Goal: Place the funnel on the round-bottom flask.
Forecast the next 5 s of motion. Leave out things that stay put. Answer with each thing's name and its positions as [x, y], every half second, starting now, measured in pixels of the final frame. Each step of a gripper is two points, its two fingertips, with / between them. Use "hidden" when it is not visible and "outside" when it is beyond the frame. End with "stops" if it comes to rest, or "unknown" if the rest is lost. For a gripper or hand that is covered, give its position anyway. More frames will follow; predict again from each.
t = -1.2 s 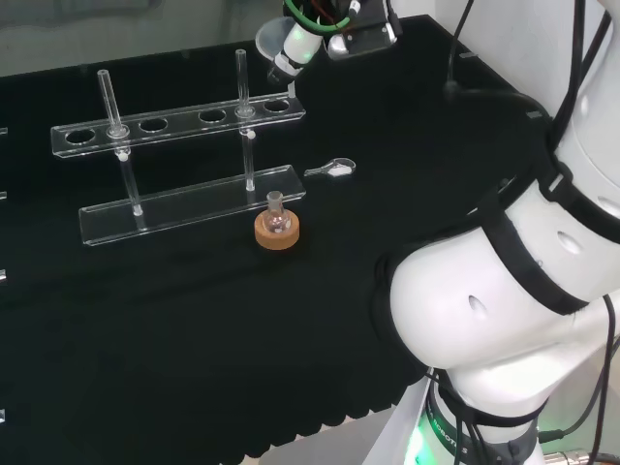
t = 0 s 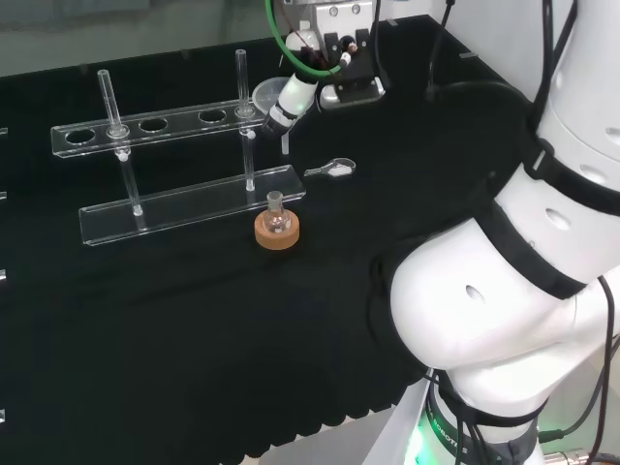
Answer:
translucent plastic funnel: [280, 108] [278, 122] [275, 136] [273, 150] [270, 154] [267, 157] [263, 161] [268, 158] [269, 165] [271, 172] [272, 175]
robot gripper: [268, 133]/[283, 106] [266, 146]/[280, 119] [264, 159]/[278, 133] [262, 172]/[275, 146] [259, 176]/[272, 150] [256, 180]/[269, 153] [253, 184]/[266, 157] [257, 179]/[270, 153] [258, 186]/[272, 160] [261, 191]/[275, 166] [263, 194]/[276, 168]

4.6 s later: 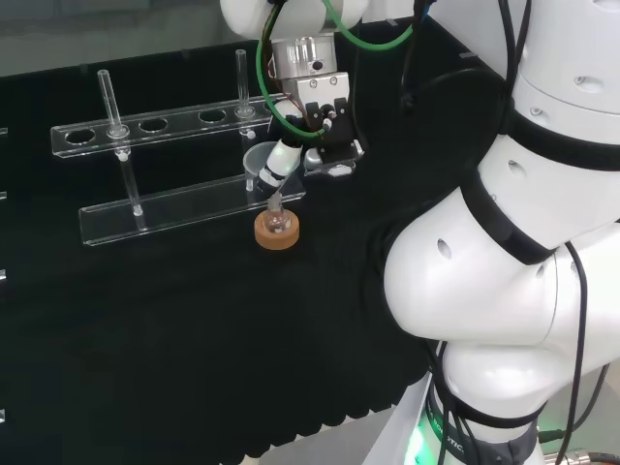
robot gripper: [262, 192]/[275, 167] [263, 195]/[277, 169] [263, 196]/[277, 170] [263, 197]/[277, 171] [262, 197]/[276, 171] [262, 197]/[275, 171] [257, 197]/[272, 171] [261, 196]/[273, 171] [269, 197]/[277, 172] [268, 202]/[276, 171] [261, 197]/[267, 152]

